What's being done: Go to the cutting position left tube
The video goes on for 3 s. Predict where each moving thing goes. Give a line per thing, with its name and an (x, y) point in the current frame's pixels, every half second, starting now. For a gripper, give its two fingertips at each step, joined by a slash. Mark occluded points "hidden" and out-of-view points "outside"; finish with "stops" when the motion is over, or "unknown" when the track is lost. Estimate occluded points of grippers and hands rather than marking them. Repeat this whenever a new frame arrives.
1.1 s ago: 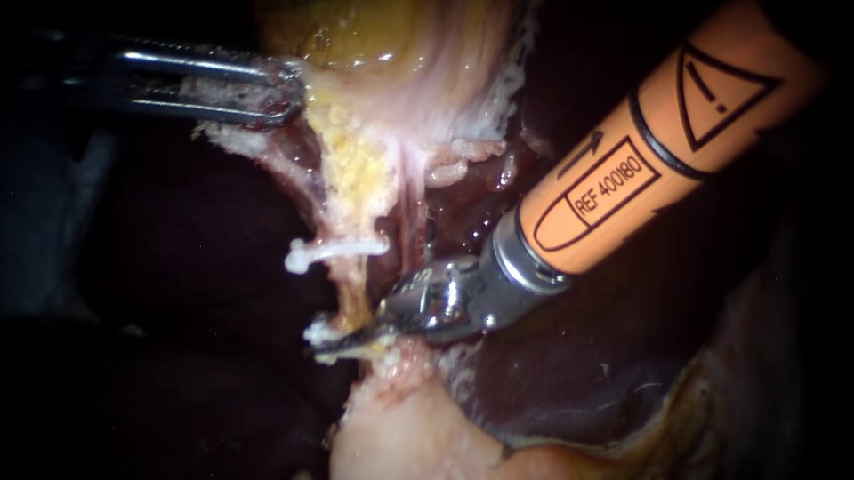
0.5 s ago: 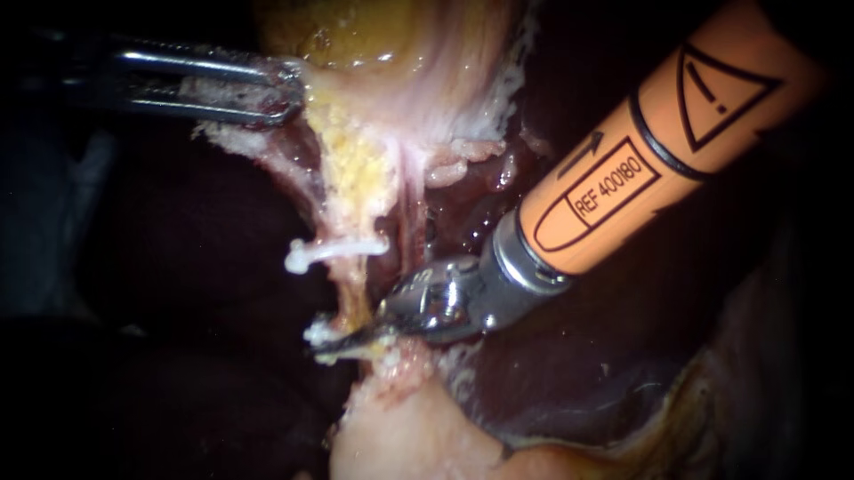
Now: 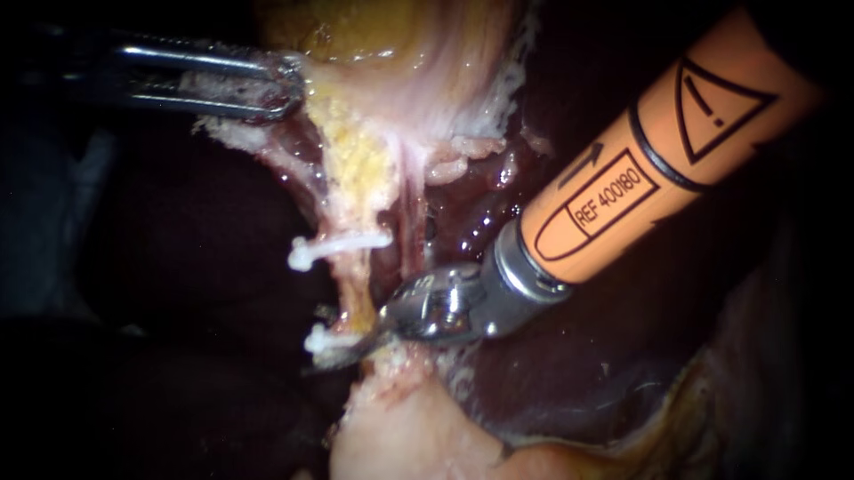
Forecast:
right gripper: (302, 372)/(334, 333) (326, 362)/(350, 304) (334, 335)/(353, 275) (329, 316)/(347, 259) (299, 316)/(319, 260) (273, 335)/(286, 270) (247, 355)/(254, 281)

